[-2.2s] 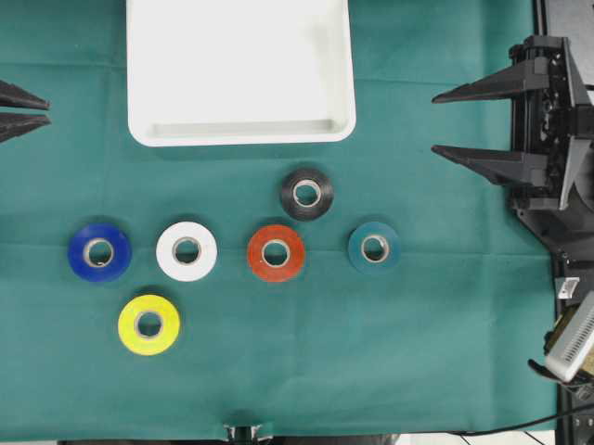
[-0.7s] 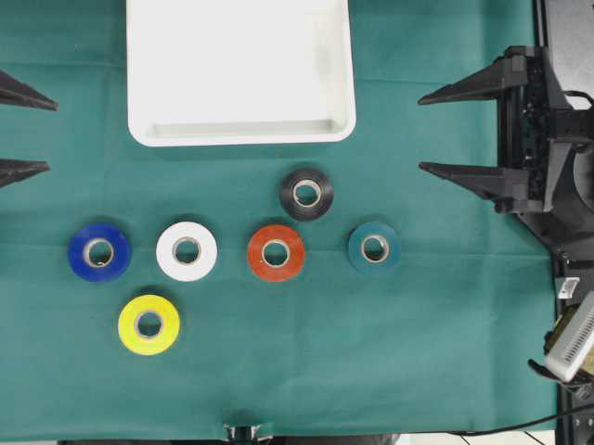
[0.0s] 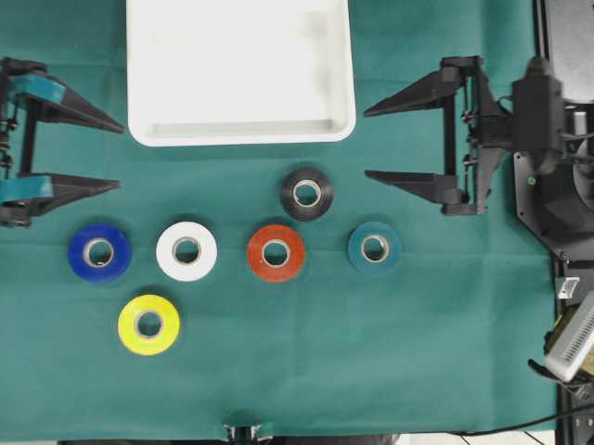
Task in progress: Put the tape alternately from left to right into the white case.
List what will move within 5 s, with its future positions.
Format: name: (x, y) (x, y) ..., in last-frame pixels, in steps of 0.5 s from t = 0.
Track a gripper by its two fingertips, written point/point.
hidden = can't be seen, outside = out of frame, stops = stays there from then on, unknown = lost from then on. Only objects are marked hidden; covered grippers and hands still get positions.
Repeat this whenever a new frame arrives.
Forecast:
robot's left gripper: (121, 122)/(115, 192) (159, 140)/(155, 204) (170, 147)/(166, 208) stops
robot's right gripper: (370, 177)/(369, 112) (330, 186)/(330, 126) (305, 190)/(306, 132) (302, 190)/(303, 132) (303, 190)/(303, 132) (315, 205)/(313, 147) (357, 235)/(348, 176) (357, 237)/(348, 180) (334, 244)/(327, 191) (324, 237)/(318, 186) (318, 239)/(312, 189)

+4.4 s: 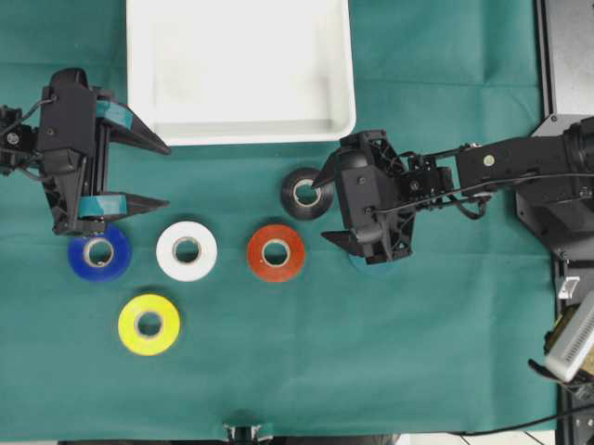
black tape roll: (306, 194) (306, 194) (306, 194) (307, 192) (307, 190) (307, 183) (307, 173) (310, 130) (314, 92) (312, 94) (303, 101)
robot's right gripper: (324, 238)/(318, 187) (319, 239)/(313, 189) (312, 232)/(308, 191) (309, 216)/(308, 204) (309, 213)/(308, 207) (311, 216)/(310, 210) (311, 216)/(310, 209) (308, 152)/(308, 146) (311, 114)/(312, 107) (313, 111)/(314, 104) (308, 135)/(316, 79)

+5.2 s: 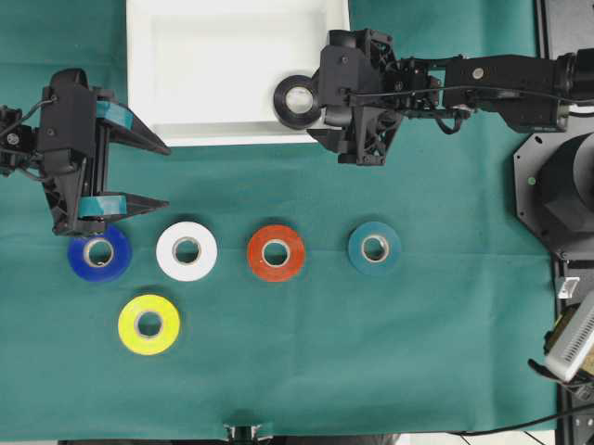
robot's left gripper: (169, 147)/(166, 208) (169, 148)/(166, 209) (168, 148)/(164, 209) (168, 148)/(165, 209) (168, 148)/(164, 209) (153, 159)/(148, 219) (108, 188)/(98, 246) (105, 190)/(94, 248) (111, 204)/(100, 259) (115, 209)/(105, 262) (116, 222)/(110, 251)
robot's right gripper: (308, 134)/(316, 79) (308, 142)/(315, 86) (319, 185)/(318, 127) (333, 209)/(328, 150) stops

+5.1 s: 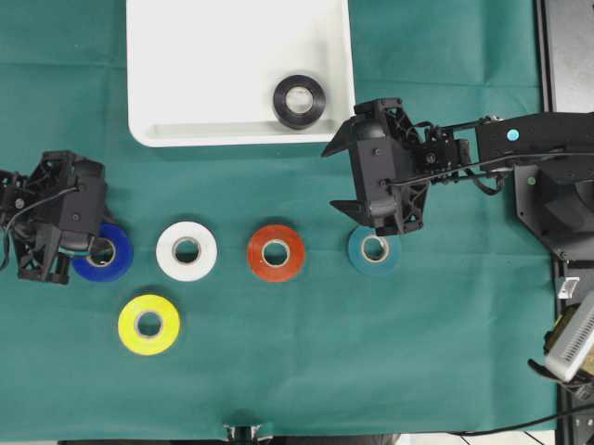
blue tape roll: (102, 252) (102, 252) (105, 251) (129, 208) (170, 147) (208, 81) (232, 43) (239, 40) (245, 36) stops
robot's left gripper: (115, 228)/(111, 244) (115, 228)/(112, 244) (116, 227)/(112, 244) (141, 178)/(140, 196) (178, 116)/(180, 133) (208, 50)/(213, 66) (233, 10)/(239, 26) (238, 9)/(244, 26) outside/(250, 48) outside/(248, 56) (212, 48)/(223, 110)

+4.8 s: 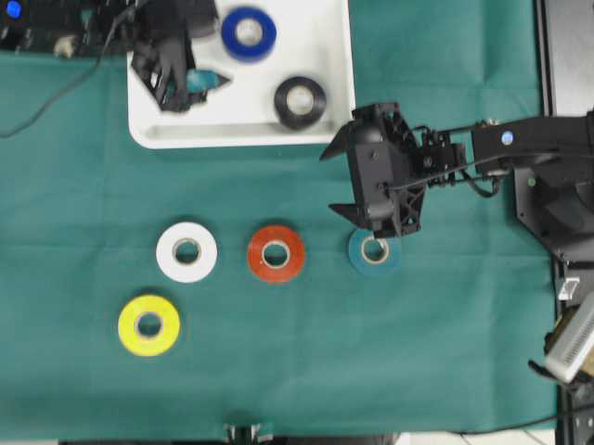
robot's left gripper: (220, 22)/(236, 83) (201, 78)/(207, 142) (185, 129)/(181, 194) (175, 147)/(167, 212) (173, 148)/(165, 212) stops
robot's right gripper: (332, 212)/(326, 154) (332, 211)/(326, 153) (332, 211)/(326, 153) (332, 212)/(326, 154) (326, 211)/(321, 153) (273, 231)/(270, 172) (225, 235)/(230, 178) (203, 247)/(210, 191) (183, 254)/(190, 198) (183, 257)/(191, 203) (183, 244)/(187, 216)

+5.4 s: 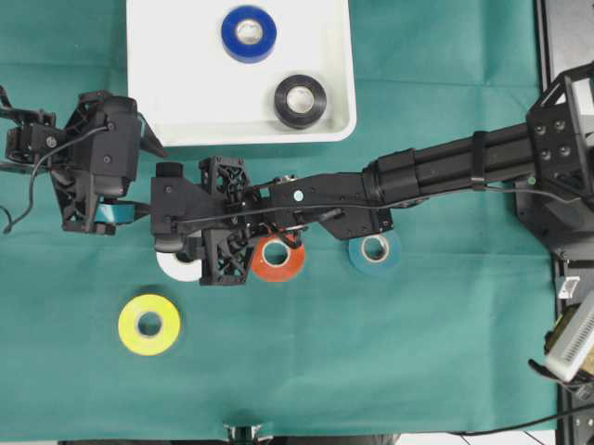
white tape roll: (187, 251) (195, 249) (203, 246) (213, 209) (225, 153) (235, 101) (238, 97) (243, 99) stops
robot's right gripper: (185, 234)/(186, 227) (185, 235)/(186, 229) (192, 232)/(193, 225) (212, 189)/(214, 182) (221, 124)/(223, 117) (238, 83)/(240, 77) (241, 78)/(244, 72) (240, 87)/(254, 55) (238, 100)/(260, 47) (253, 134)/(269, 77) (283, 167)/(293, 108)

